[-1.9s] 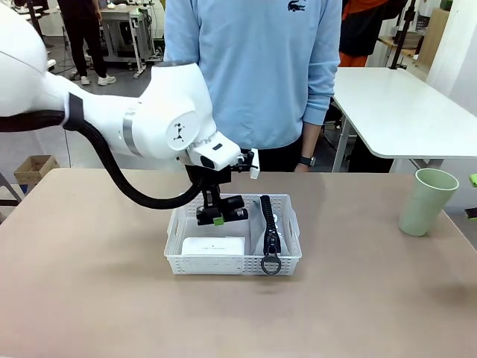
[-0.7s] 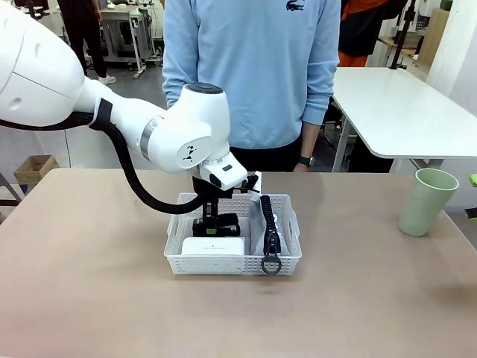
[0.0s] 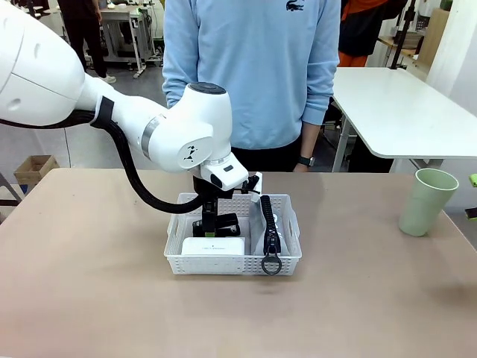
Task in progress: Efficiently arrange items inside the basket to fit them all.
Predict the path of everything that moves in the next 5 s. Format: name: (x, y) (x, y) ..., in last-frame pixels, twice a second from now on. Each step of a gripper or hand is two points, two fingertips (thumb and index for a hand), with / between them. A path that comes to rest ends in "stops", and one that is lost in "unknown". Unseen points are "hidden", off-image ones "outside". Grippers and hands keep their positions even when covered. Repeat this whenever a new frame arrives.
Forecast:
black stapler: (216, 226) (216, 226) (216, 226) (216, 226) (216, 226) (216, 229) (217, 237) stops
left gripper: (209, 239)/(211, 219) (210, 233)/(211, 213) (152, 213)/(156, 192) (97, 195)/(104, 175) outside (2, 144)/(8, 168) stops
right gripper: (470, 179)/(466, 213) (470, 179)/(466, 213) (470, 179)/(466, 213) (470, 179)/(466, 213) (470, 179)/(466, 213) (470, 179)/(466, 213) (470, 179)/(466, 213) (472, 180)/(467, 202) (474, 182)/(468, 184) (476, 153)/(475, 140) (476, 145)/(474, 129)
hand on the left: outside outside outside (200, 183)/(195, 193) (203, 190)/(203, 202) (207, 213)/(208, 227) (200, 190)/(199, 201) (185, 167)/(183, 177) (174, 181)/(170, 190) (174, 181)/(170, 190) (178, 179)/(174, 189)
hand on the right: (292, 181)/(297, 192) (291, 181)/(296, 192) (291, 181)/(296, 192) (283, 181)/(287, 192) (242, 180)/(240, 191) (226, 211)/(226, 225) (236, 194)/(238, 204) (259, 169)/(262, 178) (272, 178)/(277, 189) (274, 178)/(279, 189) (276, 177)/(281, 188)

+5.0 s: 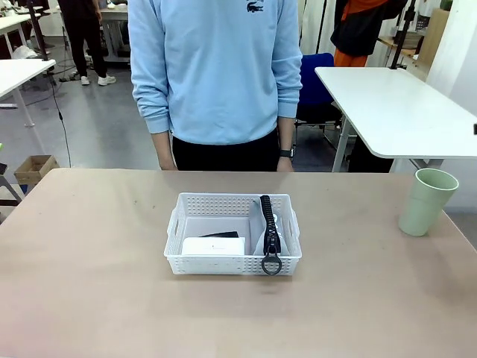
right gripper: (476, 145)/(474, 129) outside outside (471, 225)/(464, 207) (469, 229)/(460, 211) (463, 229)/(456, 211) (453, 232)/(447, 213) (442, 236)/(438, 217) (431, 238)/(428, 216) (423, 236)/(421, 215) (418, 235)/(416, 213)
hand on the left: (178, 179)/(174, 189) (194, 176)/(189, 187) (206, 175)/(201, 187) (204, 177)/(199, 188) (199, 176)/(194, 187) (196, 174)/(191, 185) (194, 172)/(189, 184) (193, 172)/(188, 183) (195, 172)/(189, 183) (198, 172)/(193, 184) (194, 174)/(189, 186)
hand on the right: (276, 177)/(281, 188) (279, 176)/(284, 187) (292, 175)/(297, 187) (290, 177)/(295, 188) (284, 176)/(289, 187) (280, 174)/(285, 186) (277, 173)/(282, 185) (275, 172)/(280, 184) (277, 172)/(282, 184) (280, 172)/(285, 184) (279, 176)/(284, 187)

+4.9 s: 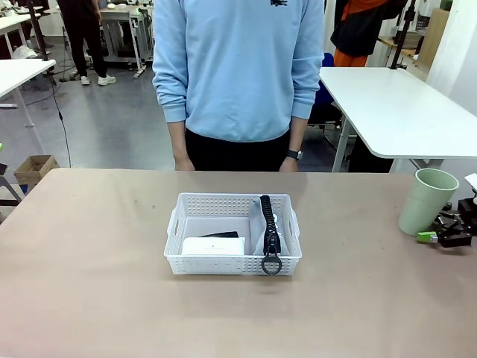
light green cup: (427, 202) (427, 202) (429, 204) (428, 204) (428, 201) (433, 189) (439, 177) (430, 177) (431, 179) (390, 158) (307, 159)
right gripper: (418, 236)/(417, 214) (416, 228)/(414, 207) (423, 222)/(417, 208) (421, 219)/(416, 206) (422, 215)/(417, 202) (429, 206)/(423, 193) (435, 197)/(429, 184) (430, 200)/(423, 186) (432, 203)/(424, 188) (392, 183)/(387, 169) (310, 185)/(308, 171)
hand on the right: (279, 175)/(284, 186) (279, 177)/(285, 189) (285, 180)/(289, 191) stops

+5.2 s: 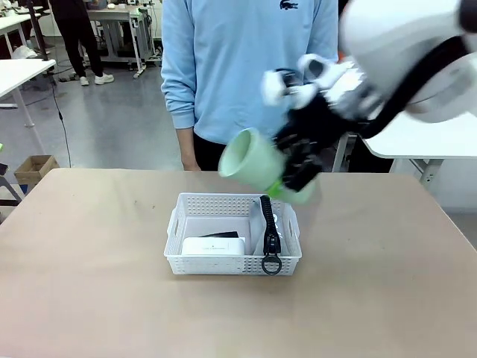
light green cup: (265, 166) (224, 188) (222, 187) (220, 187) (216, 197) (216, 207) (215, 209) (213, 210) (212, 210) (216, 215) (219, 214)
right gripper: (269, 193)/(269, 179) (227, 213)/(230, 197) (224, 211)/(227, 196) (220, 209)/(223, 195) (216, 217)/(219, 203) (217, 226)/(219, 212) (216, 227)/(218, 213) (215, 228)/(216, 214) (214, 228)/(215, 213) (214, 229)/(216, 208) (215, 228)/(218, 204)

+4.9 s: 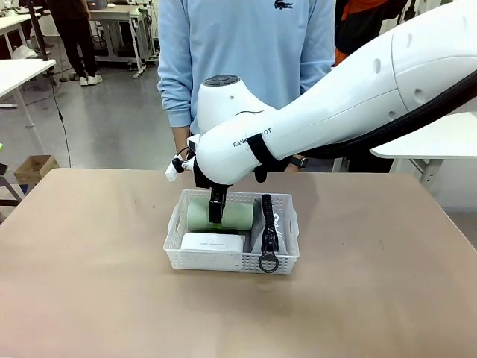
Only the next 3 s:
right gripper: (215, 228)/(218, 204) (215, 228)/(218, 204) (220, 206)/(222, 183) (265, 180)/(267, 160) (310, 154)/(312, 137) (354, 161)/(348, 164) (399, 167)/(385, 191)

